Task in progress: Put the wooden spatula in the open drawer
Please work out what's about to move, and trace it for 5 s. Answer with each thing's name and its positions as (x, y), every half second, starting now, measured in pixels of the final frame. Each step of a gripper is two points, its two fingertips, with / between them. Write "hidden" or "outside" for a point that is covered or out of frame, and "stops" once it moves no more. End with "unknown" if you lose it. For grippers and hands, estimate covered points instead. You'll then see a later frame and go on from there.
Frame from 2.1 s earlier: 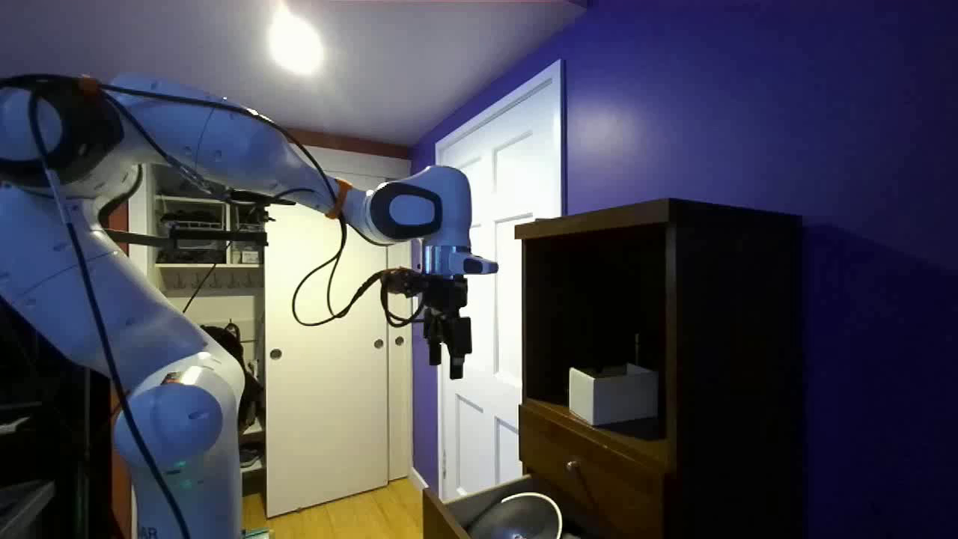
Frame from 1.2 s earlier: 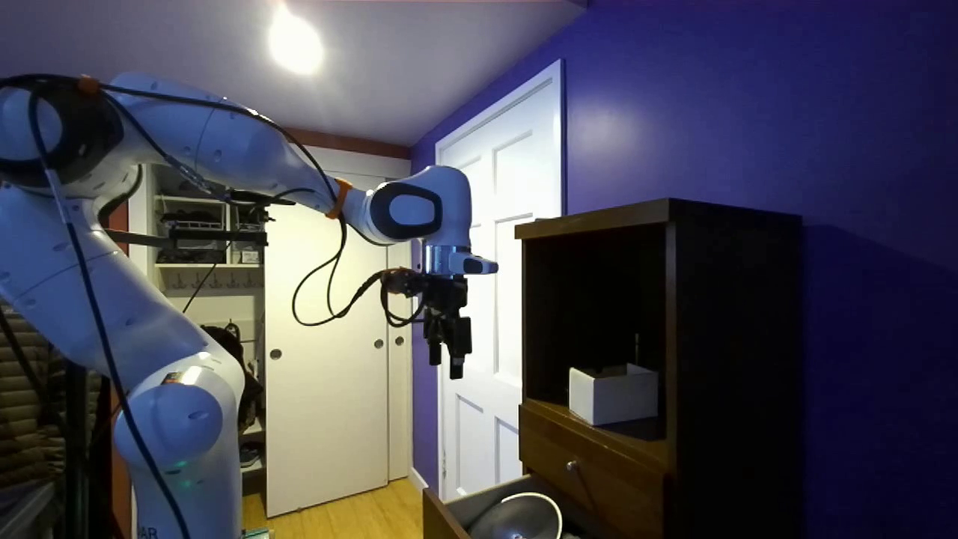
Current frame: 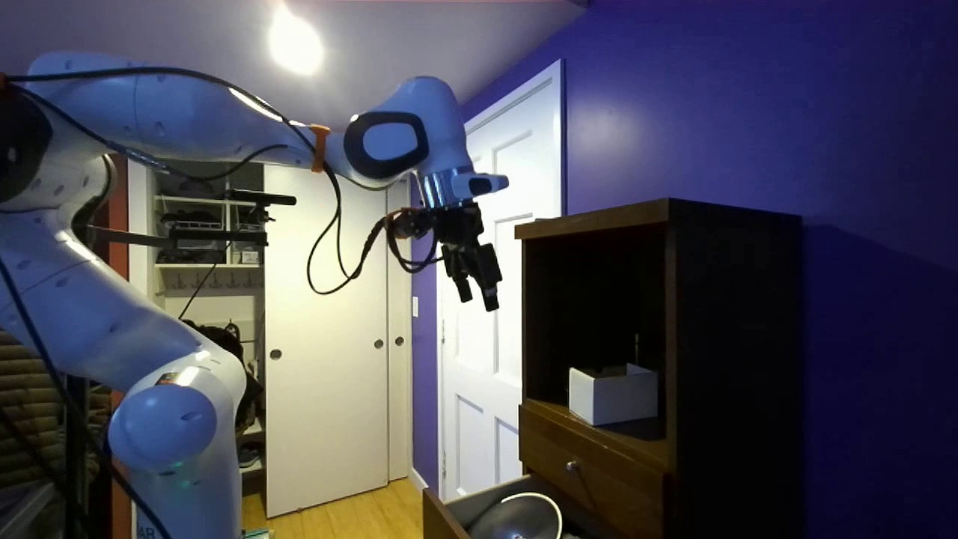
wooden spatula: hidden hidden hidden hidden hidden hidden hidden hidden hidden (588, 193) (550, 200)
gripper: (494, 311)/(470, 303) (537, 219)/(503, 229) (561, 149)/(528, 169) (572, 159)/(539, 176) (571, 178)/(543, 188) (557, 201)/(533, 208) (548, 213)/(531, 218) (550, 220)/(539, 223) (548, 221)/(545, 222) (558, 190)/(554, 192) (535, 195)/(530, 197)

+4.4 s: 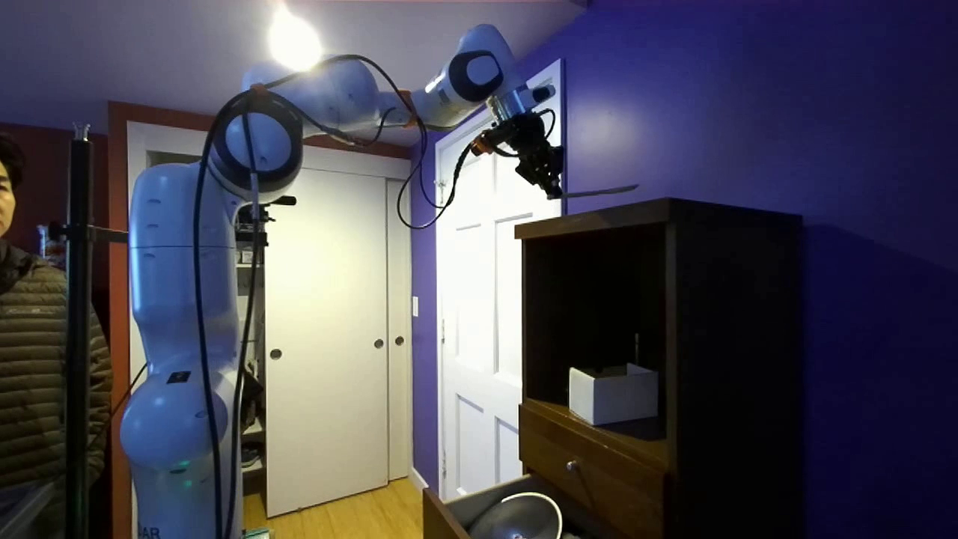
wooden spatula: (596, 192) (558, 199) (519, 206) (486, 228) (462, 278) (435, 324) (413, 352) (404, 371) (397, 413) (420, 431) (451, 441)
gripper: (559, 197)/(555, 198) (540, 191)/(535, 192) (515, 203)/(510, 205) (488, 226)/(482, 227) (456, 271)/(450, 271) (419, 294)/(413, 293) (382, 299)/(377, 297) (373, 314)/(369, 312) (352, 344)/(351, 342) (376, 358)/(377, 356) (396, 366)/(396, 365)

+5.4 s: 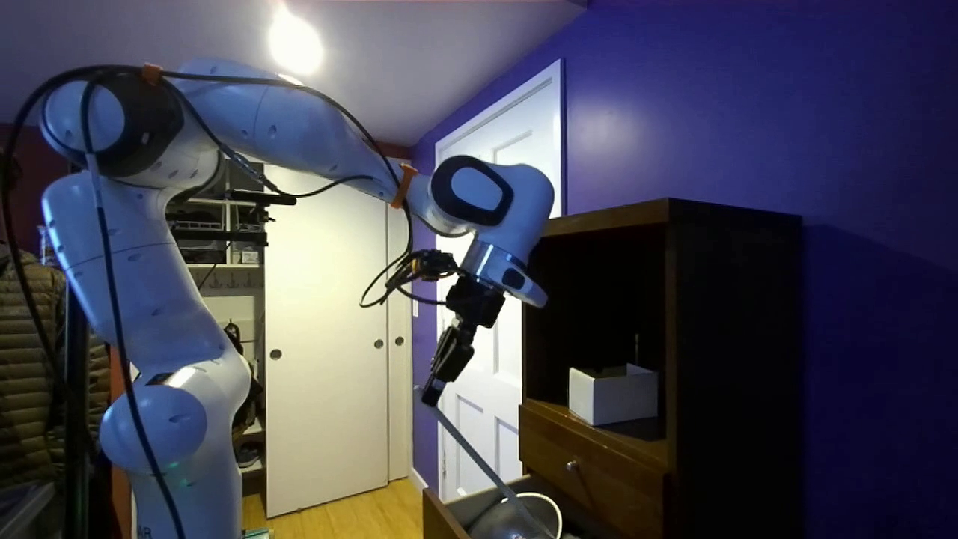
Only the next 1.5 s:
wooden spatula: (486, 470) (484, 491) (470, 502) hidden
gripper: (429, 405)/(428, 402) (445, 445)/(444, 442) (444, 469)/(440, 459) (451, 438)/(441, 418)

